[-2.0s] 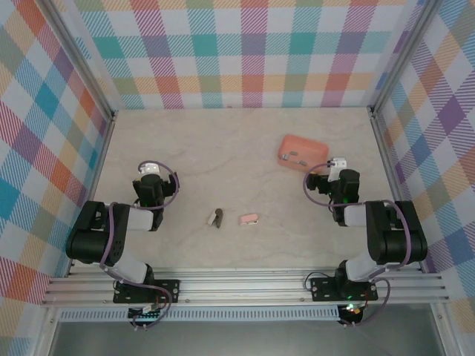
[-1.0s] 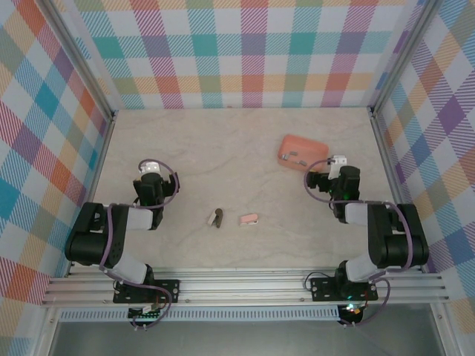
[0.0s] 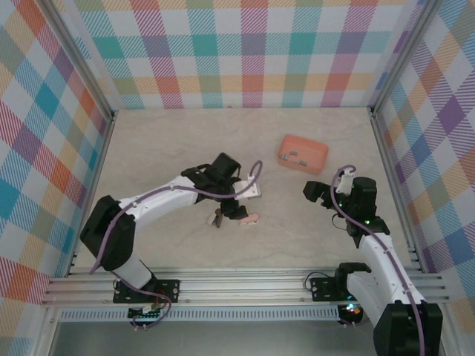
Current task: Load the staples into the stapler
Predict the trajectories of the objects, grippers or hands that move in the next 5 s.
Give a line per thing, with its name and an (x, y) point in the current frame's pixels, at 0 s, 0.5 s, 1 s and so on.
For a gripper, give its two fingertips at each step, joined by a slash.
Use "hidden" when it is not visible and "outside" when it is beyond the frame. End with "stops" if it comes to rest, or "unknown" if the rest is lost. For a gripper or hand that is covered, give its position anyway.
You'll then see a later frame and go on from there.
pink stapler: (249, 220) (249, 220) hidden hidden (253, 209) (255, 206) (255, 205) (256, 205) (256, 205) (256, 203) (258, 197)
robot's left gripper: (244, 194)/(246, 213) (251, 213)/(251, 229) (256, 210)/(257, 224) (256, 216)/(256, 221) (254, 202)/(255, 207) (255, 200)/(256, 204) (257, 201)/(257, 205) (257, 201)/(257, 206) (258, 201)/(258, 206) (258, 199)/(258, 204) (263, 189)/(263, 194)
robot's right gripper: (306, 184)/(326, 190) (307, 188)/(326, 194) (308, 189)/(327, 196) (309, 190)/(328, 196) (304, 191)/(320, 199) (278, 198)/(292, 200) (269, 207)/(278, 210) (263, 206)/(272, 208) (263, 206)/(271, 209) (263, 208)/(271, 212) (259, 210)/(268, 212)

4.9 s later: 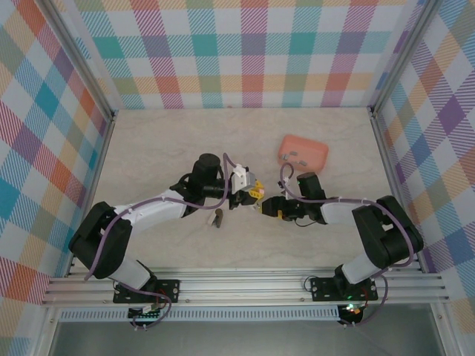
pink stapler: (258, 197) (259, 196) (259, 196) (260, 197) (260, 197) (263, 195) (273, 192) (278, 198) stops
robot's left gripper: (263, 190)/(263, 195) (263, 188)/(263, 193) (263, 190)/(263, 195) (264, 192)/(264, 198) (265, 192)/(265, 197) (264, 177)/(265, 203) (225, 166)/(245, 182) (190, 181)/(216, 181) (184, 187)/(210, 187) (183, 187)/(209, 186) (177, 191)/(204, 188)
robot's right gripper: (259, 210)/(268, 213) (268, 202)/(279, 197) (268, 209)/(276, 195) (261, 211)/(264, 195) (255, 208)/(257, 194) (256, 201)/(257, 196) (269, 198)/(273, 197) (273, 198)/(278, 198) (276, 200)/(282, 201) (274, 203)/(285, 204) (274, 193)/(287, 194)

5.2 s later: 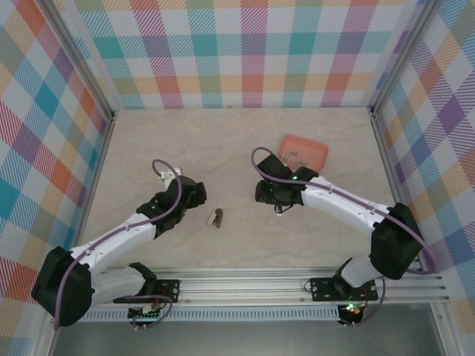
brown and cream stapler: (216, 218) (216, 218) (216, 218) (219, 214) (224, 208) (229, 202) (228, 198) (228, 196) (228, 192) (231, 203) (233, 206)
robot's left gripper: (171, 194)/(197, 187) (149, 210)/(171, 193) (148, 215)/(168, 196) (148, 216)/(168, 197) (161, 203)/(184, 192) (201, 185)/(216, 184) (219, 190)/(230, 193) (227, 194)/(229, 195) (227, 190)/(230, 193) (230, 202)/(231, 207) (231, 207)/(231, 212)
robot's right gripper: (261, 195)/(274, 197) (215, 216)/(230, 217) (206, 219)/(223, 220) (214, 223)/(224, 222) (226, 217)/(233, 216) (231, 212)/(236, 207) (225, 202)/(229, 197) (225, 201)/(231, 194) (241, 206)/(250, 192) (245, 216)/(248, 199) (236, 221)/(235, 207)

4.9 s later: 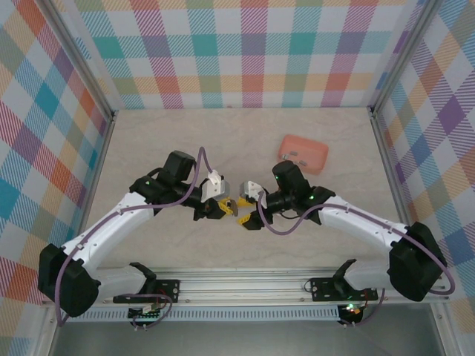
brown and cream stapler: (232, 207) (235, 203) (238, 198) (237, 194) (235, 194) (235, 193) (237, 193) (238, 193) (239, 191) stops
robot's left gripper: (231, 206)/(231, 211) (232, 207)/(232, 212) (226, 191)/(229, 219) (217, 185)/(228, 211) (220, 183)/(230, 208) (223, 183)/(233, 205) (215, 180)/(227, 200) (221, 186)/(230, 208) (226, 183)/(234, 202) (229, 190)/(232, 198) (228, 190)/(230, 194)
robot's right gripper: (237, 222)/(237, 207) (233, 216)/(233, 207) (236, 211)/(237, 206) (237, 200)/(239, 197) (237, 199)/(238, 198) (236, 198)/(237, 197) (241, 199)/(242, 197) (244, 200)/(245, 199) (243, 195)/(243, 194) stops

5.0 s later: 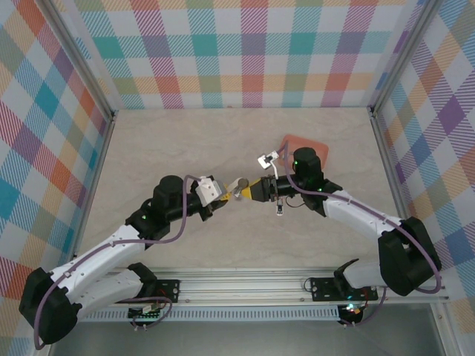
brown and cream stapler: (238, 188) (224, 177) (222, 183) (224, 183) (226, 181) (229, 181) (231, 180) (237, 185) (238, 188) stops
robot's left gripper: (228, 190)/(230, 194) (216, 184)/(218, 186) (215, 191)/(217, 192) (217, 193)/(219, 194) (221, 197)/(223, 198) (221, 200)/(223, 200) (222, 196)/(224, 196) (227, 199)/(229, 199) (228, 200)/(230, 200) (229, 201)/(230, 201) (220, 195)/(231, 197)
robot's right gripper: (242, 193)/(244, 191) (240, 197)/(249, 191) (232, 201)/(243, 194) (227, 192)/(238, 186) (241, 178)/(252, 175) (242, 182)/(253, 180) (251, 186)/(262, 175) (249, 202)/(251, 182) (236, 203)/(234, 185) (229, 196)/(228, 186) (230, 194)/(229, 188)

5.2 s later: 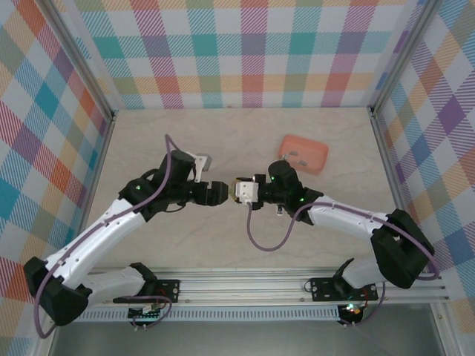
brown and cream stapler: (238, 190) (249, 189) (257, 204) (259, 207) (260, 205) stops
robot's left gripper: (205, 188)/(226, 192) (181, 189)/(209, 190) (181, 187)/(208, 187) (183, 187)/(210, 186) (183, 187)/(210, 187) (183, 187)/(210, 187) (184, 188)/(211, 188) (184, 188)/(211, 188) (185, 188)/(211, 188) (191, 186)/(217, 186) (193, 186)/(219, 186)
robot's right gripper: (232, 192)/(232, 186) (240, 191)/(245, 188) (251, 199)/(257, 199) (257, 202)/(262, 203) (258, 195)/(264, 196) (259, 191)/(264, 192) (259, 192)/(264, 193) (259, 195)/(265, 195) (256, 193)/(268, 194) (276, 164)/(291, 166) (295, 154)/(306, 157)

